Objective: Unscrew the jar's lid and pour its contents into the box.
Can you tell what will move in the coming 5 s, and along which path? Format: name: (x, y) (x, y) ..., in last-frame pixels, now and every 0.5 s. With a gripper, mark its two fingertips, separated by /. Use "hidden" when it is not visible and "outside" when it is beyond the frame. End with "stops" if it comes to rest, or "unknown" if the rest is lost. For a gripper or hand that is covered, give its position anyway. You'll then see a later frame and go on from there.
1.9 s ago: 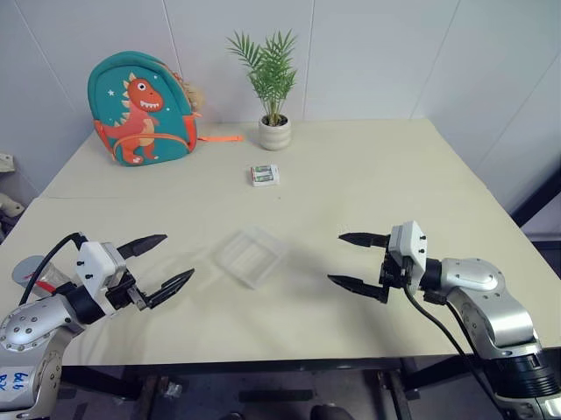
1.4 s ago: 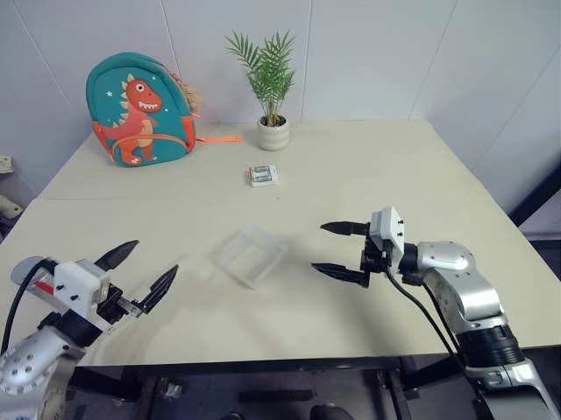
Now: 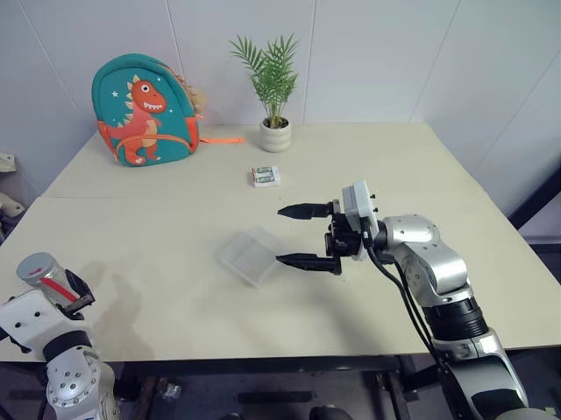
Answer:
silver jar with red stripe: (53, 281) (50, 282) (48, 284) (46, 285) (167, 230) (250, 238) (260, 241) (262, 241) (266, 241) (278, 269) (275, 270)
gray lid with red arrow: (36, 268) (33, 269) (29, 270) (26, 270) (163, 209) (248, 219) (259, 222) (262, 220) (267, 221) (280, 248) (278, 248)
left gripper: (15, 293)/(65, 269) (16, 287)/(60, 267) (18, 281)/(54, 266) (19, 276)/(50, 264) (155, 213)/(188, 219) (248, 217)/(268, 240) (258, 223)/(277, 244) (260, 221)/(279, 243) (264, 221)/(284, 244) (282, 250)/(300, 275) (280, 251)/(297, 276)
right gripper: (277, 213)/(275, 257) (278, 213)/(275, 257) (278, 213)/(275, 257) (278, 213)/(274, 256) (302, 208)/(294, 252) (280, 194)/(264, 234) (268, 200)/(247, 232) (264, 203)/(248, 230) (262, 207)/(252, 234) (266, 234)/(274, 268) (260, 234)/(271, 270)

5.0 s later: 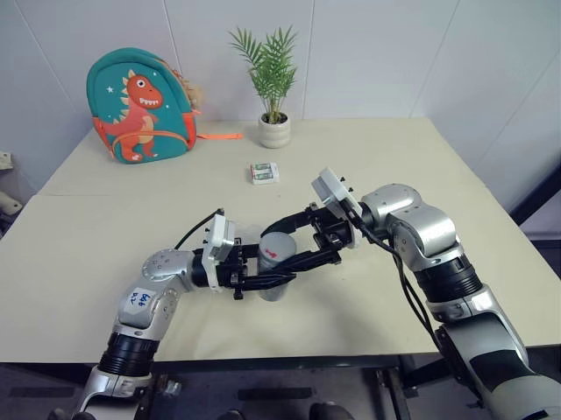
silver jar with red stripe: (275, 270) (265, 255) (268, 252) (271, 248) (270, 246) stops
gray lid with red arrow: (278, 248) (266, 234) (269, 230) (271, 226) (270, 222) (269, 220) (270, 217) stops
left gripper: (280, 251)/(297, 276) (266, 234)/(286, 261) (268, 231)/(289, 255) (269, 227)/(292, 248) (268, 225)/(293, 244) (266, 222)/(291, 242) (267, 219)/(291, 239) stops
right gripper: (260, 234)/(271, 270) (266, 214)/(273, 260) (269, 207)/(272, 250) (272, 200)/(270, 239) (296, 189)/(291, 222) (280, 193)/(275, 228) (265, 196)/(260, 233) (295, 182)/(288, 215) (302, 179)/(296, 211) (267, 182)/(260, 219) (279, 181)/(271, 215)

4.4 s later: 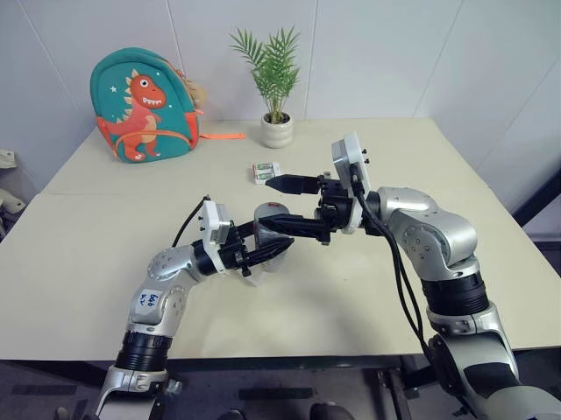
silver jar with red stripe: (273, 242) (273, 243) (273, 243) (274, 243) (274, 242) (274, 241) (274, 241) (274, 241) (266, 235) (257, 229) (241, 218)
gray lid with red arrow: (272, 217) (272, 217) (273, 218) (274, 217) (274, 216) (273, 216) (273, 215) (273, 215) (320, 227) (367, 238) (380, 246)
left gripper: (269, 220)/(295, 239) (270, 220)/(295, 239) (270, 220)/(296, 239) (271, 220)/(296, 239) (271, 220)/(296, 238) (271, 220)/(296, 238) (271, 220)/(296, 238) (271, 220)/(296, 238) (262, 214)/(288, 232) (253, 209)/(280, 227) (235, 199)/(264, 215)
right gripper: (265, 183)/(258, 220) (277, 181)/(269, 216) (288, 179)/(280, 211) (300, 175)/(292, 206) (271, 184)/(265, 220) (260, 189)/(256, 224) (259, 193)/(254, 227) (258, 200)/(254, 225) (310, 213)/(302, 231) (363, 226)/(349, 238) (369, 224)/(355, 243)

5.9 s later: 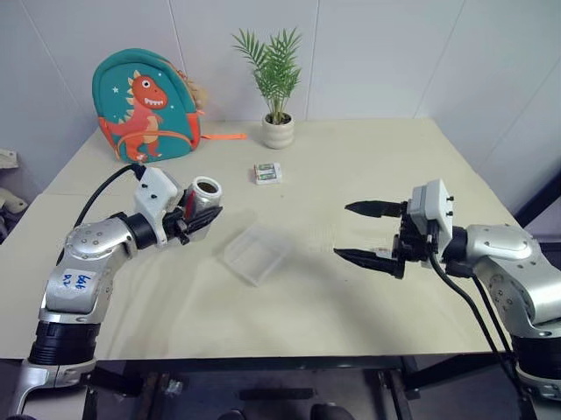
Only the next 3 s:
silver jar with red stripe: (201, 207) (214, 200) (231, 197) (224, 195) (178, 194) (140, 221) (132, 226)
left gripper: (192, 192)/(223, 207) (211, 190)/(238, 199) (234, 191)/(256, 195) (227, 185)/(243, 196) (174, 180)/(191, 192) (122, 213)/(157, 212) (112, 224)/(156, 223)
right gripper: (345, 207)/(333, 249) (343, 213)/(330, 254) (337, 211)/(321, 248) (332, 208)/(315, 243) (327, 206)/(312, 243) (318, 200)/(304, 239) (309, 200)/(296, 240)

